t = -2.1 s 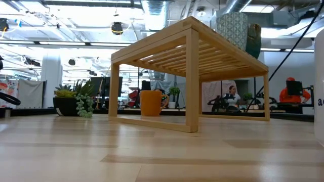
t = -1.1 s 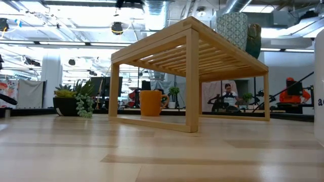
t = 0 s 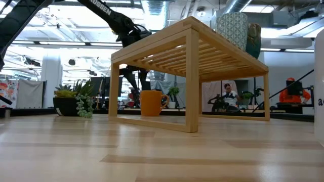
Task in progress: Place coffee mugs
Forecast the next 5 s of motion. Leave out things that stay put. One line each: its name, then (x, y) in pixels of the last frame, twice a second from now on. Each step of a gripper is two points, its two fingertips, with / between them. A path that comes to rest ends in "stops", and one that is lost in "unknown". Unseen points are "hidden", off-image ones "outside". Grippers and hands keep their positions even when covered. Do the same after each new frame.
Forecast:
orange mug: (153, 103) hidden hidden hidden (174, 2) (185, 7) (183, 24) (181, 37) hidden hidden hidden
robot's left gripper: (138, 89)/(144, 88) (139, 95)/(145, 93) (142, 97)/(142, 97) (139, 41)/(139, 41) outside (175, 8)/(175, 7) (175, 21)/(176, 21) (175, 35)/(176, 35) stops

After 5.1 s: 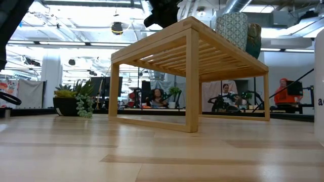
robot's left gripper: (177, 34)/(178, 34) (176, 34)/(179, 32) (176, 34)/(180, 32) (179, 32)/(183, 30) (177, 26)/(181, 24) (162, 33)/(162, 33) (161, 52)/(161, 52) (168, 45)/(168, 45) (172, 40)/(172, 40) outside outside

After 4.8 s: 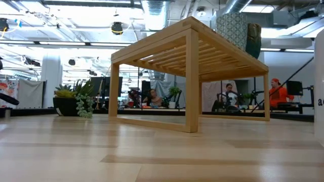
robot's right gripper: outside outside outside outside outside (184, 0)/(185, 2) (186, 26)/(187, 27) (180, 34)/(183, 36) (174, 32)/(179, 36) (165, 16)/(173, 24) outside

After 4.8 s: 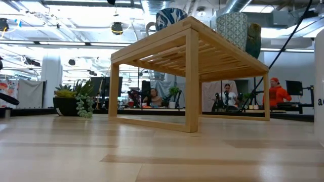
white mug with black lettering: (321, 87) (321, 87) (321, 87) (321, 87) (321, 87) (321, 87) (321, 87) (306, 29) hidden (209, 9) (200, 15)
robot's right gripper: outside/(193, 4) (180, 14)/(180, 14) (179, 23)/(179, 23) (180, 17)/(180, 18) outside outside outside outside outside (225, 7)/(226, 8) (211, 20)/(216, 24)

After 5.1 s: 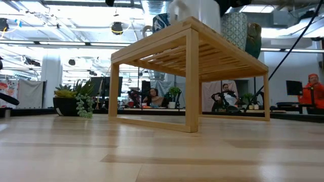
robot's left gripper: outside outside outside outside (99, 7)/(99, 7) (88, 18)/(88, 18) (88, 29)/(88, 29) (85, 58)/(85, 58) stops
robot's right gripper: (209, 22)/(215, 26) (210, 12)/(215, 17) outside/(221, 3) outside outside outside outside outside (274, 7)/(273, 8) (273, 31)/(272, 31) (275, 39)/(273, 42)

